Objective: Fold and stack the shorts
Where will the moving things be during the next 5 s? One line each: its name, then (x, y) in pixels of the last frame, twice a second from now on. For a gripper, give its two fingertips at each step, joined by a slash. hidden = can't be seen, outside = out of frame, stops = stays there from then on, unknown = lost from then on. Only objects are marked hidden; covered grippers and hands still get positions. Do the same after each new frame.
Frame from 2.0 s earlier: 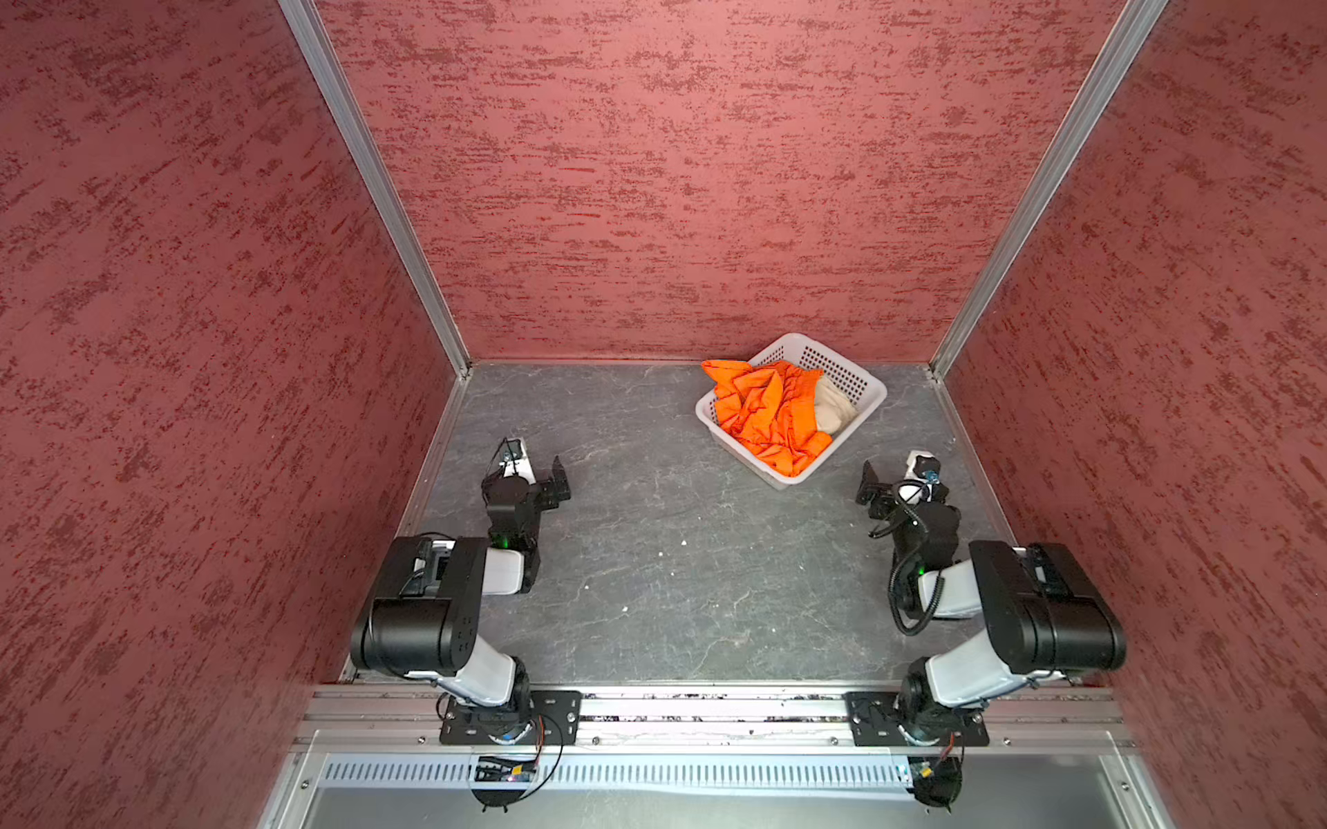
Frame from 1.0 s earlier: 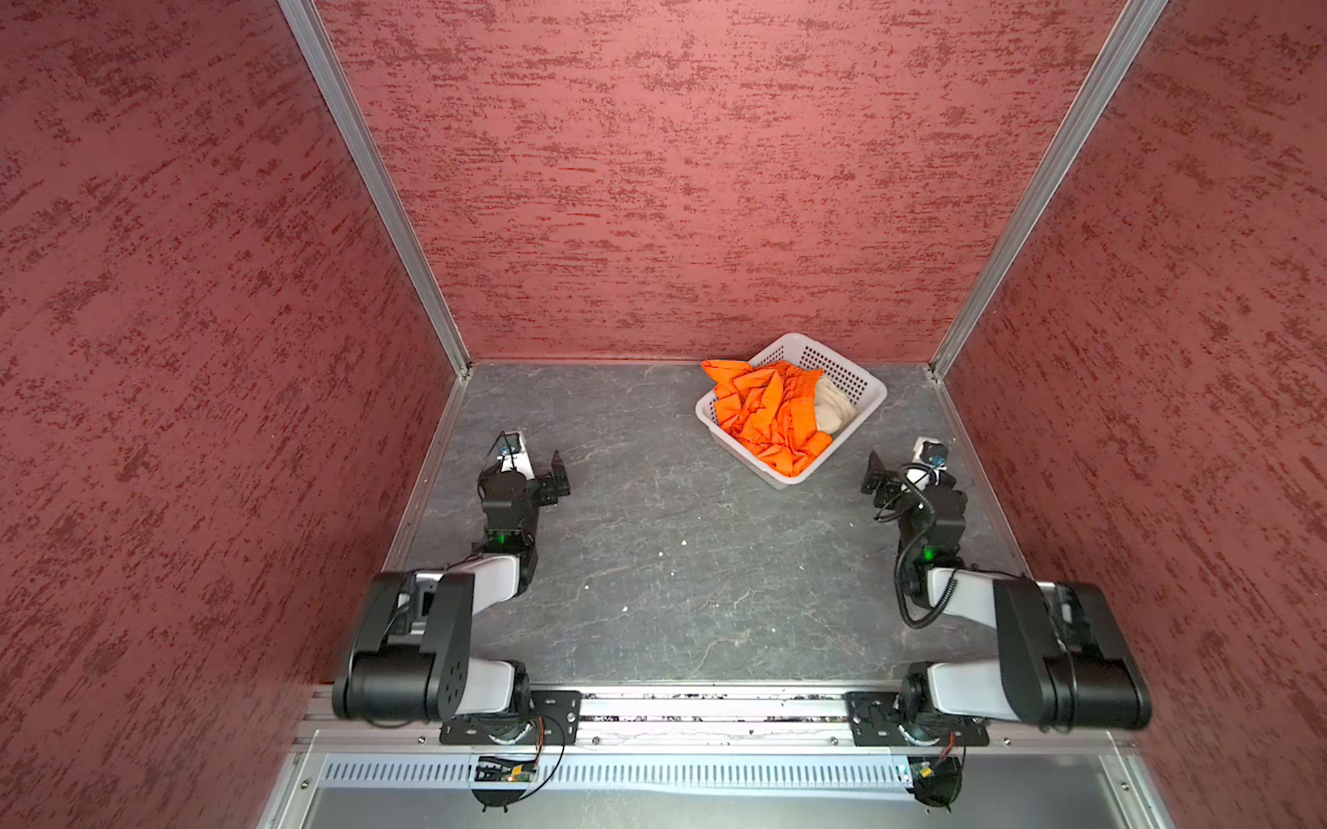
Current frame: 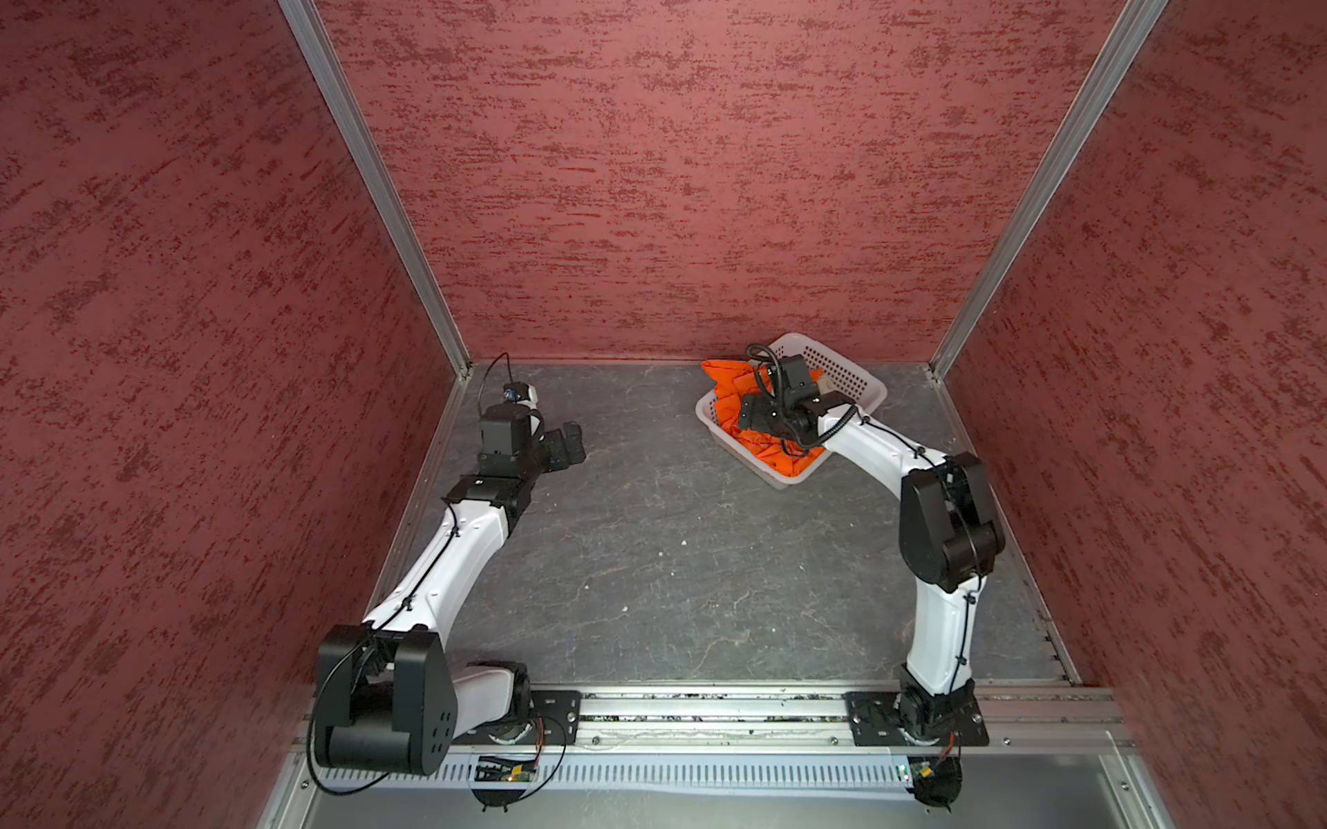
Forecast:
orange shorts: (769, 412) (817, 452) (871, 480) (896, 484) (875, 450) (873, 445) (868, 445) (867, 444) (870, 414) (811, 398) (700, 425)
white plastic basket: (790, 408) (840, 441) (885, 454) (902, 454) (877, 433) stops
beige shorts: (813, 412) hidden hidden hidden hidden hidden (875, 439) stops
robot's left gripper: (530, 439)/(579, 430) (532, 452)/(580, 441) (535, 452)/(583, 442) (537, 453)/(585, 444) (542, 455)/(589, 445) (545, 453)/(592, 444) (545, 451)/(592, 442) (559, 451)/(606, 445) (557, 435)/(606, 430) (545, 417)/(597, 412) (500, 422)/(558, 412)
robot's right gripper: (743, 413)/(783, 423) (808, 461)/(850, 474) (843, 435)/(890, 449) (823, 462)/(843, 465) (813, 463)/(827, 462) (816, 441)/(829, 444) (835, 408)/(871, 420) (858, 448)/(870, 452) (894, 358)/(895, 358) (853, 272)/(853, 272) (733, 290)/(733, 290)

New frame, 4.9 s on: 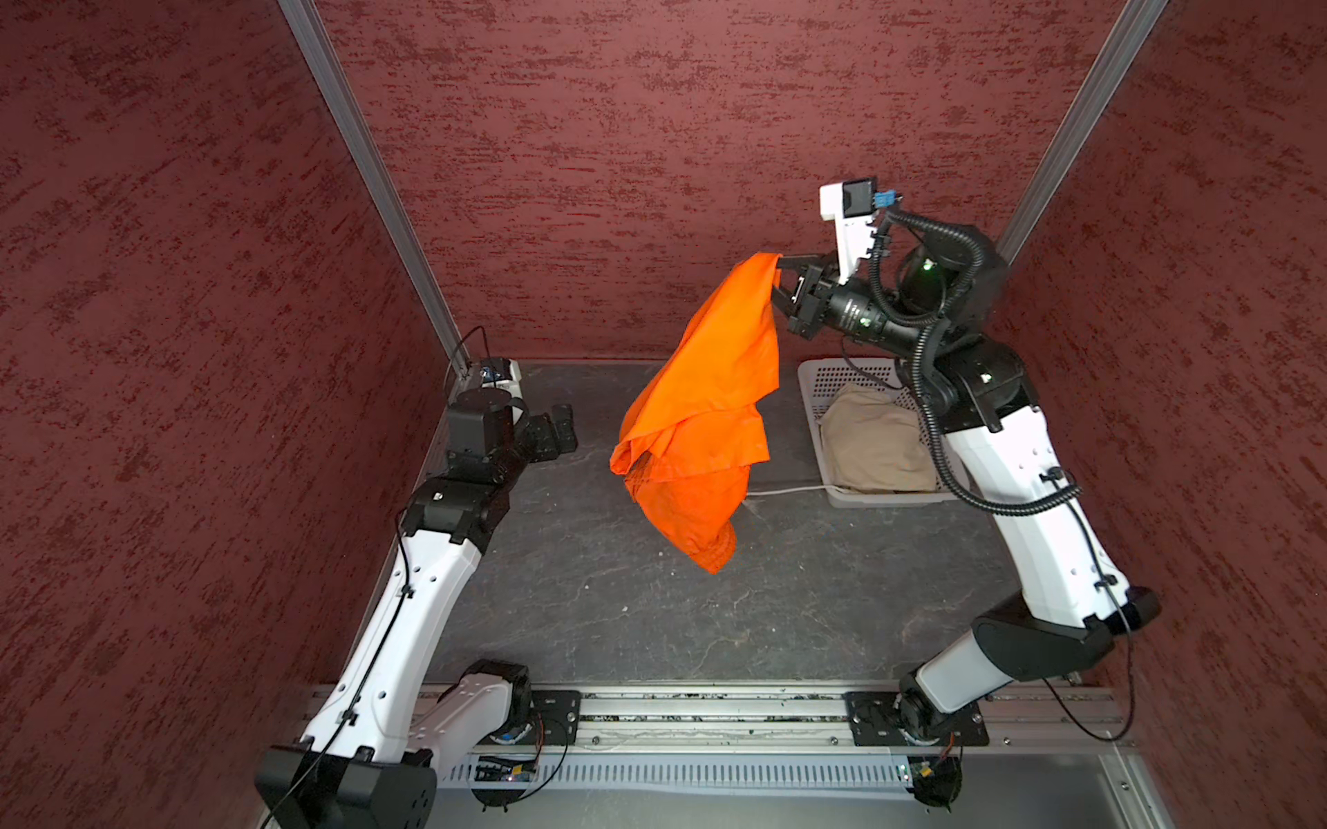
orange shorts: (703, 414) (690, 468) (695, 462) (698, 459) (684, 461) (630, 489) (655, 566) (655, 566) (655, 566) (655, 560) (637, 479)
robot's left gripper: (511, 418)/(568, 409) (502, 443)/(558, 433) (527, 471)/(578, 460) (532, 473)/(582, 462) (537, 471)/(587, 462) (519, 445)/(573, 435) (550, 494)/(596, 485) (557, 560)/(592, 538) (577, 571)/(599, 552) (589, 542)/(592, 540) (560, 415)/(563, 414)
robot's right gripper: (752, 263)/(752, 263) (755, 374)/(783, 377) (677, 504)/(702, 481) (691, 552)/(714, 527) (698, 525)/(699, 525) (665, 393)/(665, 392) (754, 483)/(775, 485) (719, 511)/(746, 505) (715, 517)/(744, 504) (736, 504)/(739, 503) (736, 393)/(737, 392)

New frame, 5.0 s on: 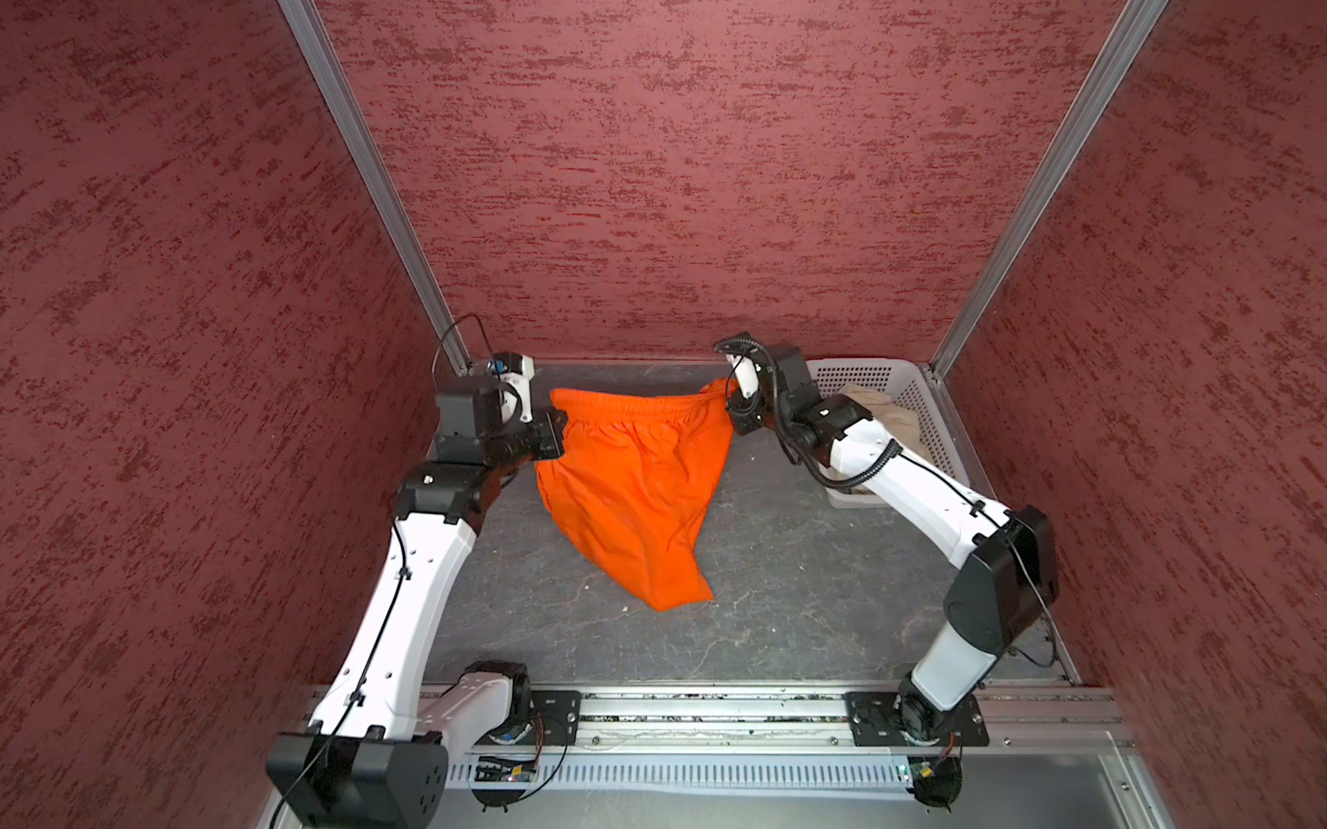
orange shorts: (637, 479) (587, 373) (588, 393) (602, 435) (589, 434) (608, 480) (621, 505) (622, 506) (640, 516) (663, 531) (663, 527)
robot's left gripper: (560, 415)/(563, 414) (491, 279)/(495, 280) (465, 299)/(470, 301) (487, 258)/(492, 259) (591, 368)/(595, 371) (698, 522)/(701, 526) (709, 534)/(734, 562) (614, 503)/(645, 503) (583, 523)/(611, 511) (560, 545)/(583, 527) (564, 548)/(584, 529)
robot's right gripper: (736, 393)/(737, 393) (715, 281)/(716, 281) (762, 298)/(763, 297) (715, 277)/(716, 277) (711, 321)/(712, 320) (742, 417)/(742, 417) (758, 411)/(781, 406) (709, 521)/(721, 518) (730, 559)/(741, 561) (714, 529)/(726, 529) (690, 548)/(707, 549)

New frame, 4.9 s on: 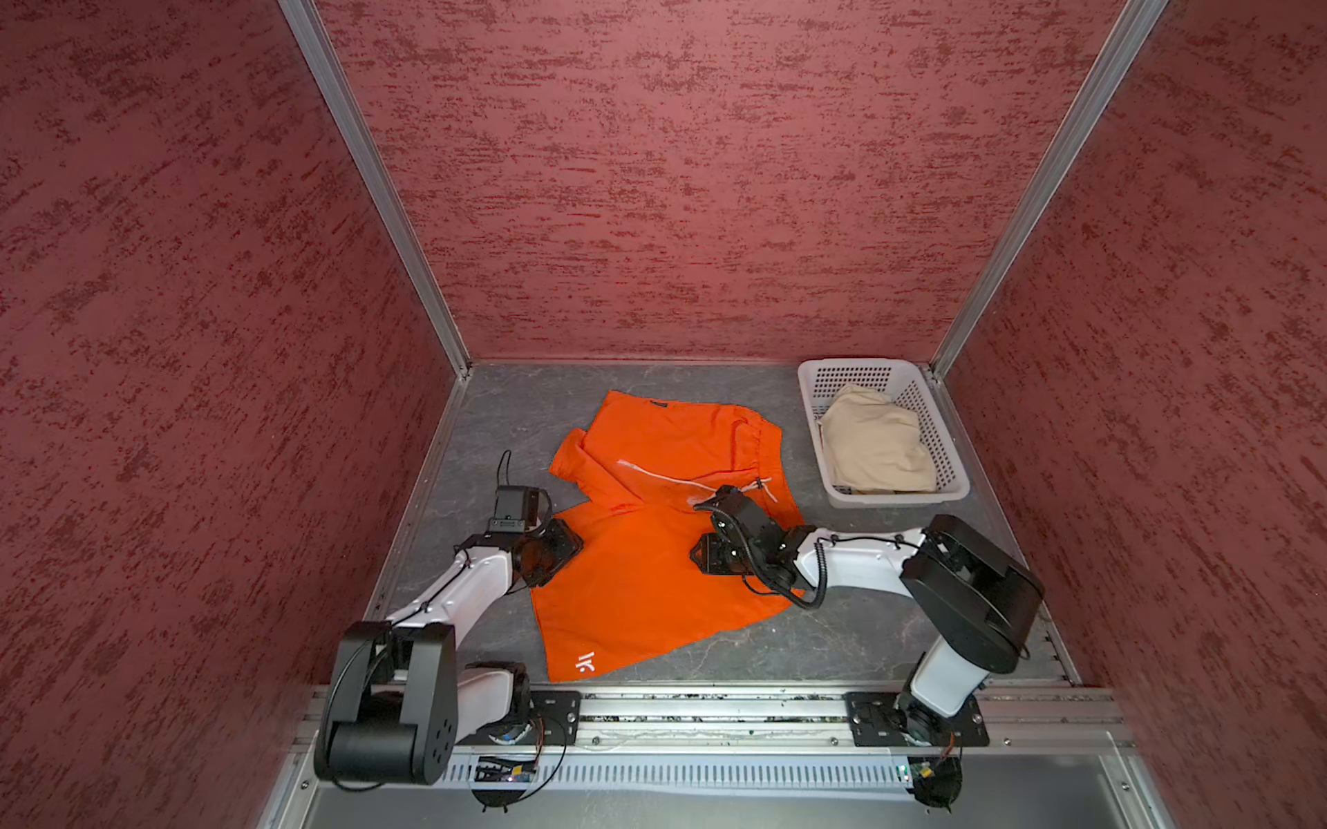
robot's left gripper: (561, 561)/(582, 542) (567, 510)/(587, 492) (540, 473)/(558, 454) (557, 458)/(575, 440) (563, 460)/(569, 454) (554, 462)/(554, 462) (568, 439)/(581, 428) (568, 440)/(585, 429) (561, 448)/(580, 437) (561, 450)/(577, 442) (566, 448)/(566, 448)
robot's right gripper: (691, 554)/(707, 555) (687, 531)/(704, 533) (655, 466)/(673, 464) (650, 430)/(667, 430) (642, 416)/(657, 416) (684, 407)/(694, 410) (676, 407)/(689, 411) (651, 394)/(664, 396) (660, 407)/(674, 410) stops

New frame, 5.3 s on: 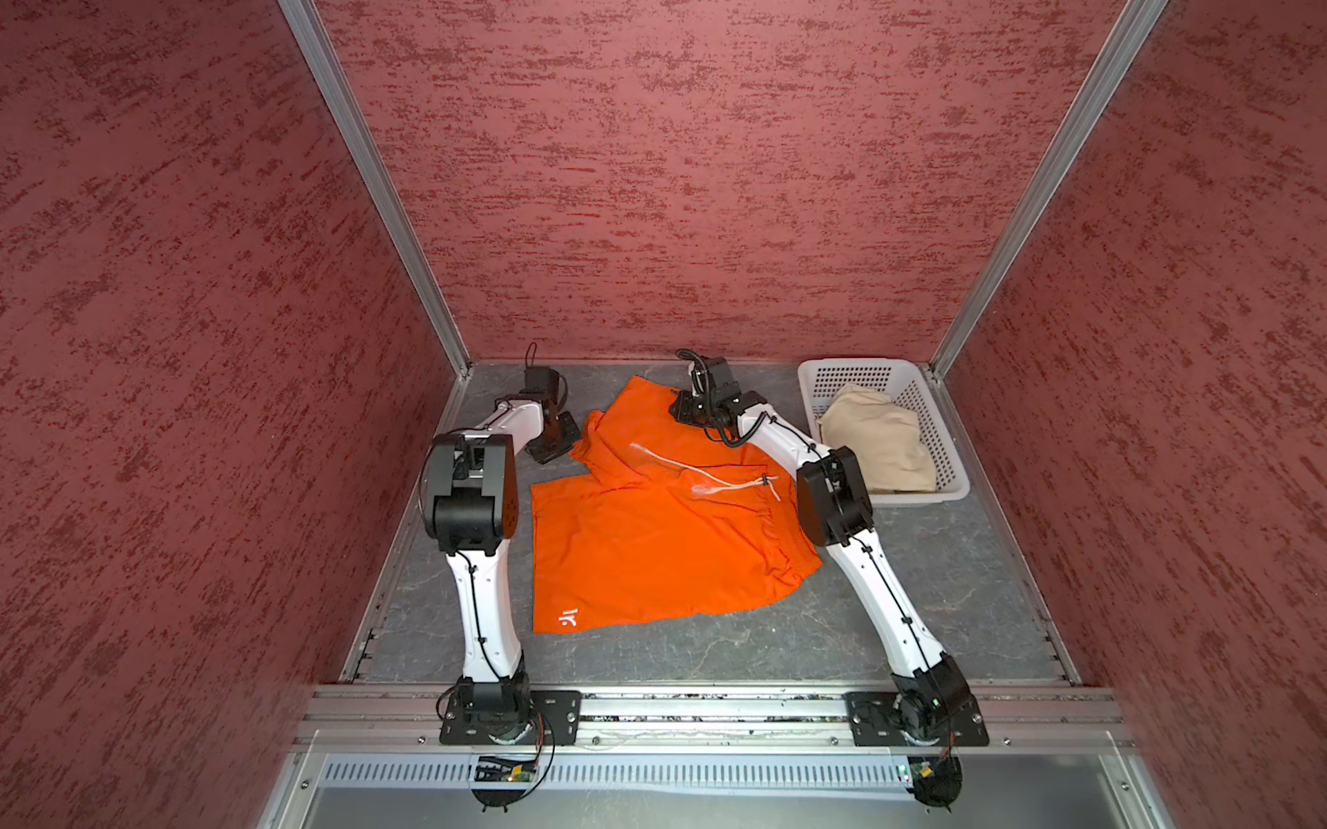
orange shorts: (670, 510) (674, 504) (674, 504) (674, 504) (672, 506) (670, 511) (672, 516) (676, 520) (697, 537) (701, 539) (705, 547)
robot's left gripper: (565, 448)/(565, 448) (559, 449)/(559, 449) (564, 431)/(579, 423) (619, 416)/(631, 411) (587, 449)/(598, 443) (571, 479)/(587, 467) (562, 413)/(579, 400) (572, 435)/(588, 421) (607, 438)/(623, 427) (631, 422)/(631, 422) (671, 453)/(683, 454)
robot's right gripper: (676, 406)/(684, 408) (708, 398)/(717, 402) (690, 400)/(704, 404) (663, 400)/(676, 403) (685, 429)/(699, 432) (694, 432)/(710, 435) (602, 438)/(618, 434) (624, 477)/(632, 475) (645, 503)/(652, 501) (647, 506)/(653, 504) (680, 511)/(695, 510)

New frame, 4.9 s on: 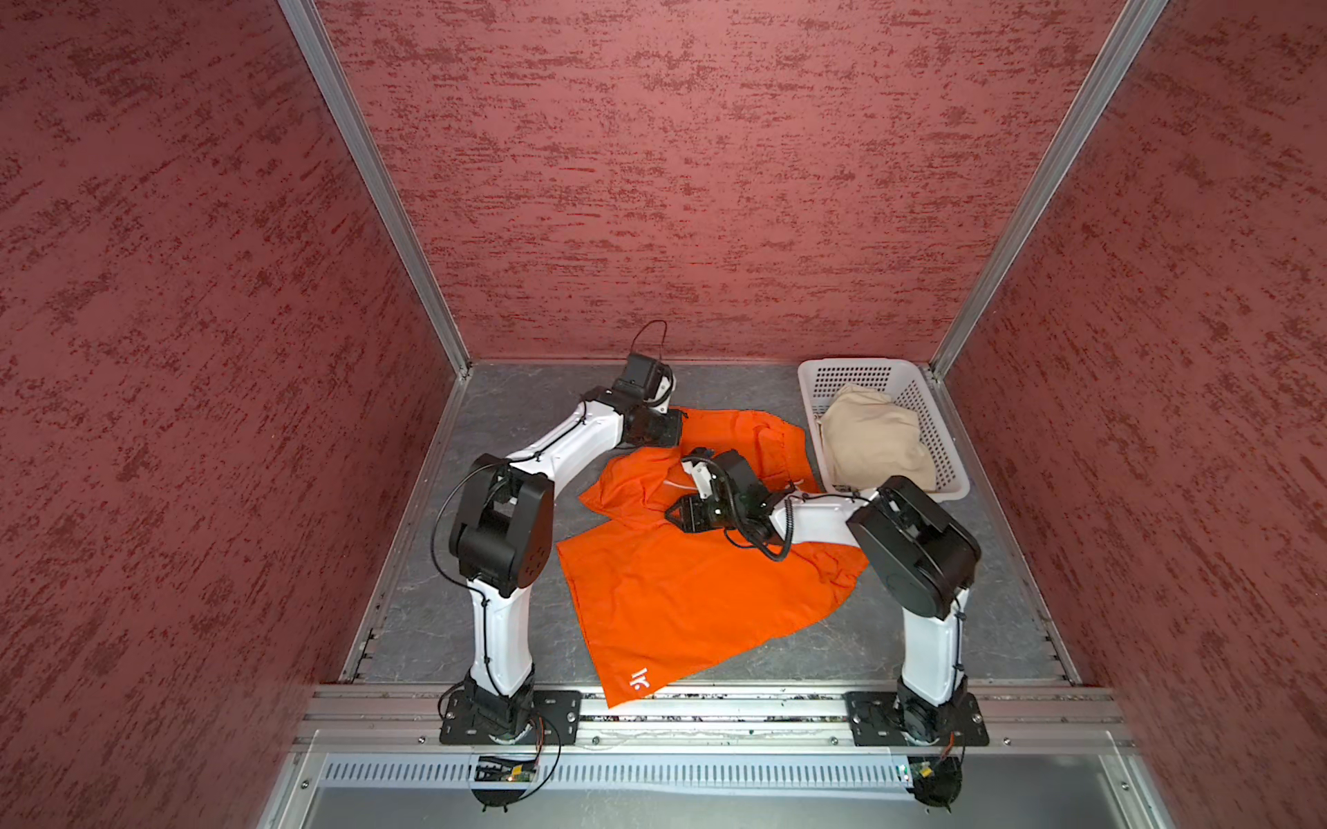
robot's left gripper: (672, 435)/(677, 435) (631, 451)/(658, 447) (586, 452)/(611, 441) (596, 446)/(619, 436) (623, 446)/(642, 436) (648, 457)/(667, 450) (630, 465)/(653, 456) (654, 477)/(664, 472) (642, 447)/(642, 447) (585, 491)/(586, 490) (551, 508)/(573, 493)
robot's right gripper: (667, 513)/(681, 511) (679, 459)/(701, 461) (645, 438)/(669, 437) (667, 444)/(668, 444) (683, 442)/(683, 442) (717, 489)/(717, 489) (724, 484)/(724, 484) (725, 483)/(725, 483) (718, 443)/(718, 443) (673, 411)/(676, 413) (672, 430)/(685, 432)

